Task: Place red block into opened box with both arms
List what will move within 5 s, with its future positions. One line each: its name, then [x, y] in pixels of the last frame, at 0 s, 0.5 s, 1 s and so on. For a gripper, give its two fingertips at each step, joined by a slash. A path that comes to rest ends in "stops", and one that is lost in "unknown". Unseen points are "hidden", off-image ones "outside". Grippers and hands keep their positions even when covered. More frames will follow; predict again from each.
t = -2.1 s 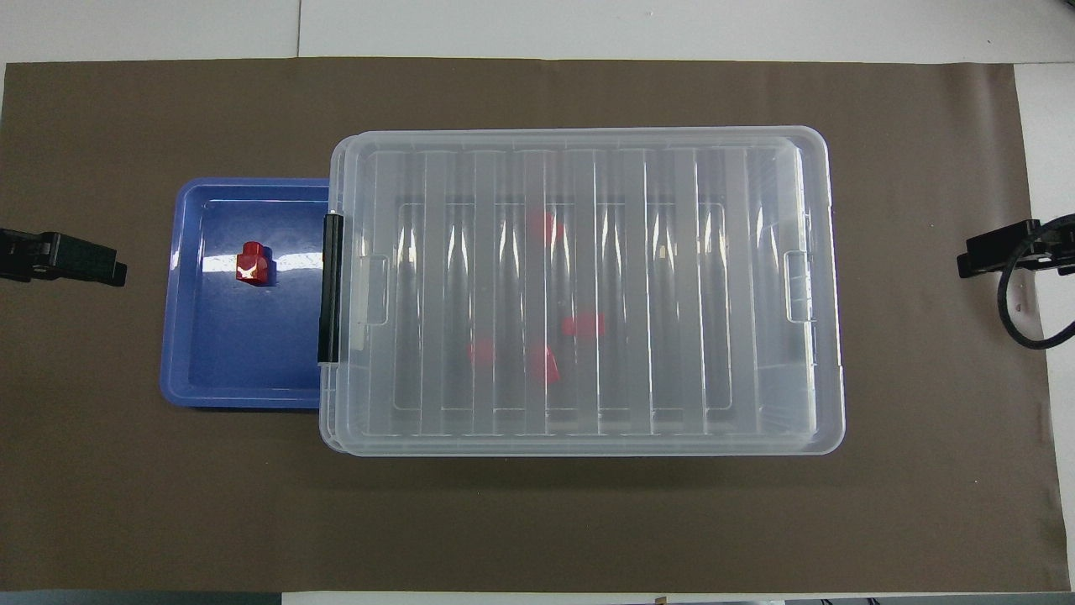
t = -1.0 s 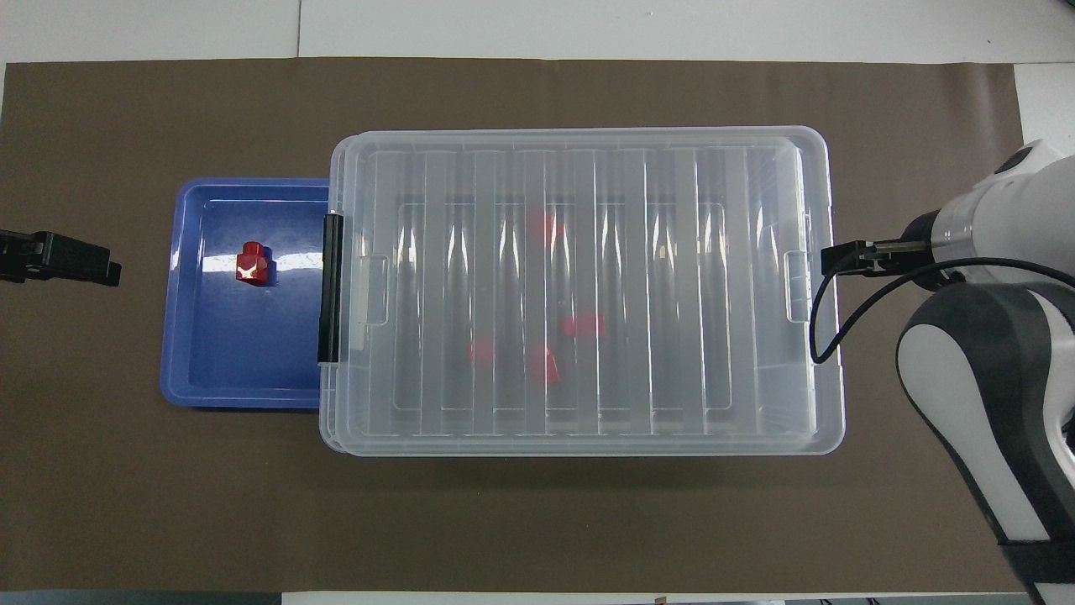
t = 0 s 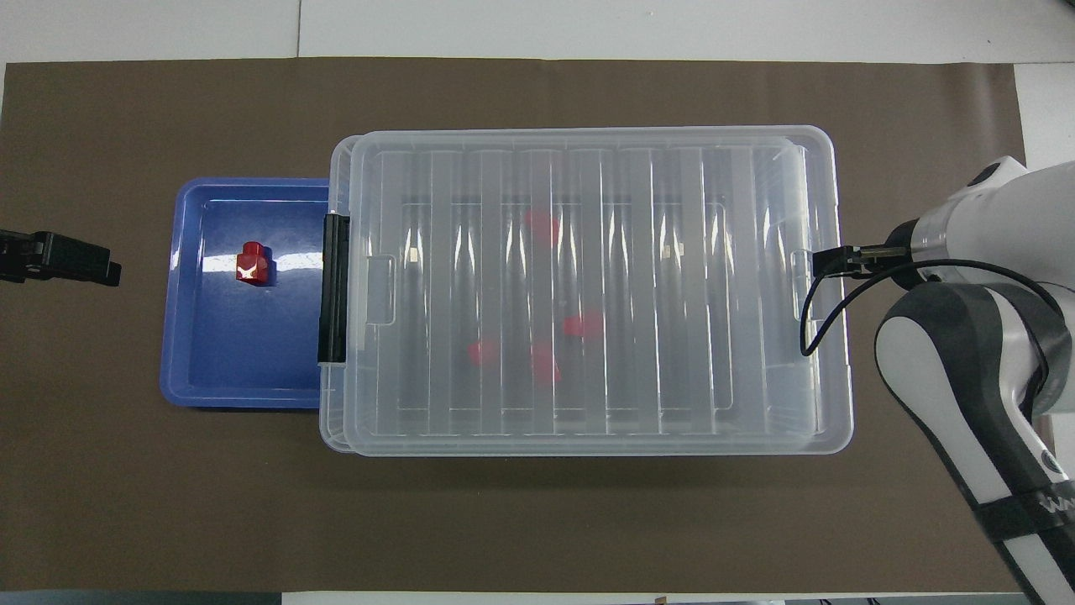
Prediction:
red block: [252, 264] [252, 264] [252, 264] [252, 264] [252, 264] [252, 264] [252, 264] [252, 264] [251, 263] [238, 258] [218, 256]
clear ribbed plastic lid: [595, 291] [654, 292] [718, 294] [751, 294] [768, 294] stops
robot's left gripper: [104, 271]/[14, 270] [104, 271]/[14, 270] [104, 271]/[14, 270] [104, 271]/[14, 270] [112, 276]/[23, 274] [202, 273]/[127, 270] [264, 267]/[202, 265] [281, 267]/[224, 266] [269, 264]/[235, 266] [247, 259]/[225, 261] [225, 260]/[198, 262]
robot's right gripper: [894, 268]/[825, 268] [950, 266]/[880, 270] [1014, 269]/[944, 278] [1053, 271]/[982, 284] [1069, 272]/[998, 287] [1073, 267]/[1003, 283] [1073, 240]/[991, 255] outside/[995, 275] [1069, 267]/[977, 277] stops

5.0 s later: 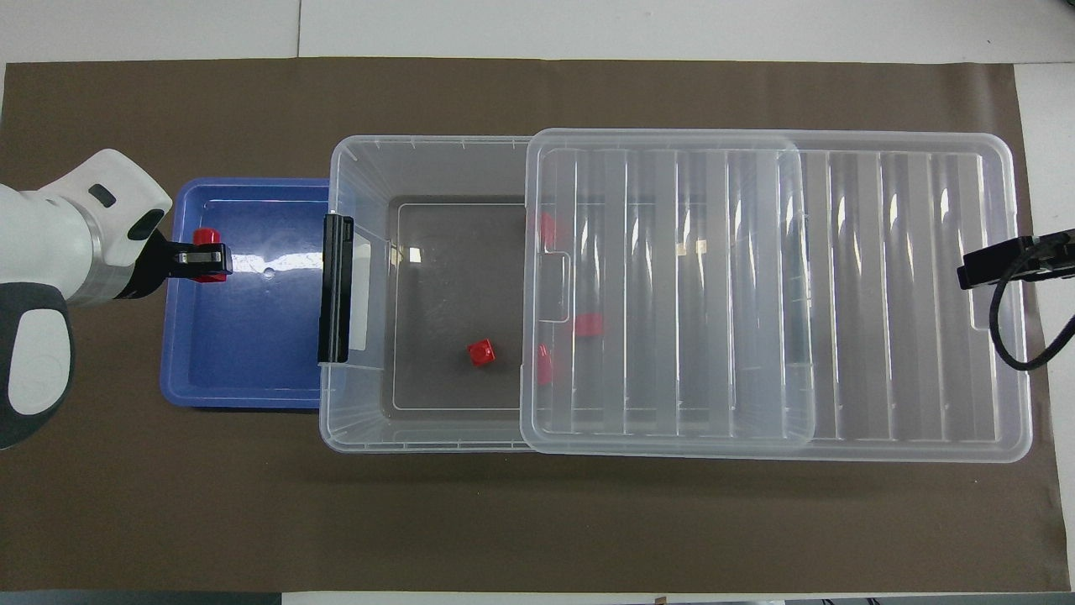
red block: [208, 255] [341, 266] [429, 271] [443, 273] hidden [450, 274] stops
clear ribbed plastic lid: [771, 294] [771, 294] [771, 294] [771, 294] [771, 294] [771, 294] [771, 294] [771, 294] [769, 294] [754, 294] [691, 291]
robot's left gripper: [220, 260]/[193, 262] [356, 270]/[329, 271] [429, 267]/[406, 270] [447, 268]/[426, 271] [464, 273]/[443, 275] [472, 265]/[420, 271] [446, 272]/[378, 280] [372, 266]/[299, 275] [244, 251]/[166, 256] [172, 242]/[88, 252] [131, 252]/[44, 259]
robot's right gripper: [1061, 267]/[968, 276] [1063, 267]/[970, 276] [1063, 267]/[971, 277] [1064, 268]/[971, 277] [1064, 268]/[971, 277] [1064, 268]/[972, 277] outside/[1054, 278] outside [1024, 284]/[1023, 284] [999, 285]/[998, 285] [937, 279]/[937, 279]

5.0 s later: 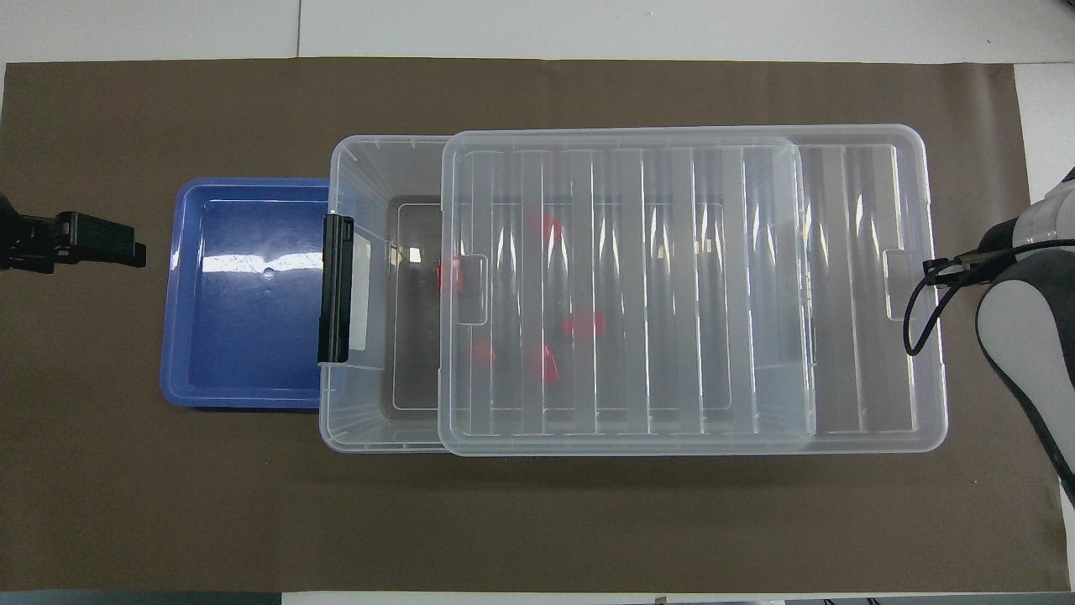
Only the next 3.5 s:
clear ribbed plastic lid: [687, 291] [636, 289] [606, 291] [593, 291] [584, 291] stops
robot's left gripper: [130, 252]/[42, 259] [114, 255]/[22, 259] [112, 260]/[20, 264] [98, 269]/[7, 272] stops
robot's right gripper: [934, 279]/[933, 279] [884, 277]/[884, 277] [855, 277]/[854, 277] [845, 278]/[845, 278] [836, 280]/[836, 280] [856, 277]/[853, 277] [1004, 279]/[931, 273] outside/[982, 280]

